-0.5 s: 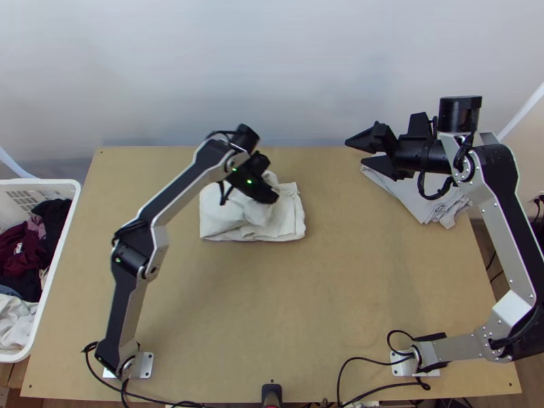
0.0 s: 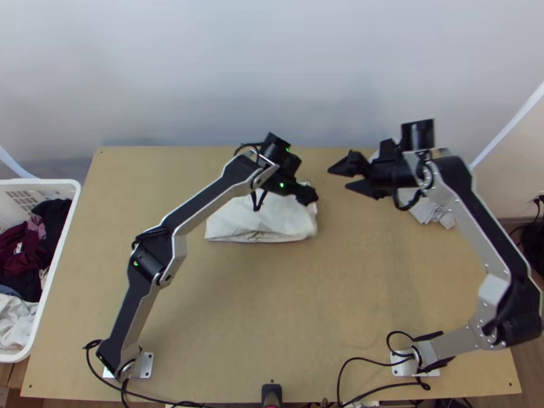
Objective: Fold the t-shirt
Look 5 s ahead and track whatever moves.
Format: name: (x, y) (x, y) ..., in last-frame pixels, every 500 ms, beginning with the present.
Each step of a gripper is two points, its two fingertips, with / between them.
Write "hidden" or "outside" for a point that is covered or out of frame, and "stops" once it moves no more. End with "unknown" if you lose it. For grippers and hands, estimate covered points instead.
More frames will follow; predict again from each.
white t-shirt: (261, 212) (260, 212) (259, 212) (256, 213) (269, 203) (341, 155) (390, 127) (406, 142) (415, 161) (418, 173) (419, 176)
robot's left gripper: (312, 195)/(312, 195) (278, 147)/(278, 147) (248, 129)/(248, 129) (233, 130)/(233, 130) (224, 126)/(224, 126) (221, 127)/(221, 127) (221, 127)/(221, 127) (220, 126)/(220, 126) (220, 126)/(220, 126) (219, 126)/(219, 126) (216, 126)/(216, 126)
robot's right gripper: (336, 177)/(336, 177) (315, 202)/(315, 202) (304, 215)/(304, 215) (284, 206)/(284, 206) (289, 196)/(289, 196) (360, 137)/(360, 137) (419, 98)/(419, 98) (434, 115)/(434, 115) (438, 152)/(438, 152) (481, 183)/(481, 183) (487, 138)/(487, 138)

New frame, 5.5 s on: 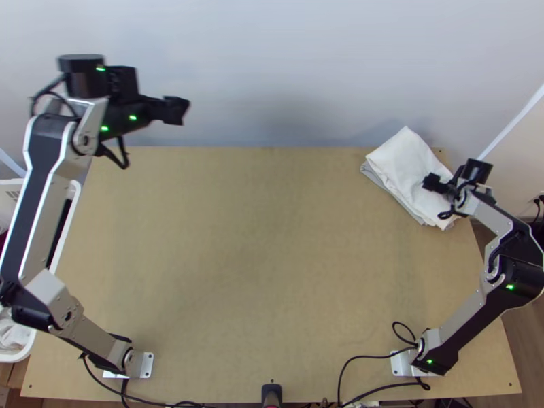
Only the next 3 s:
robot's left gripper: (178, 99)/(178, 99) (112, 79)/(112, 79) (27, 74)/(27, 74) outside outside (77, 237)/(77, 237) (103, 249)/(103, 249)
robot's right gripper: (447, 185)/(447, 185) (435, 125)/(435, 125) (418, 143)/(418, 143) (529, 51)/(529, 51) outside (456, 228)/(456, 228) (420, 244)/(420, 244)

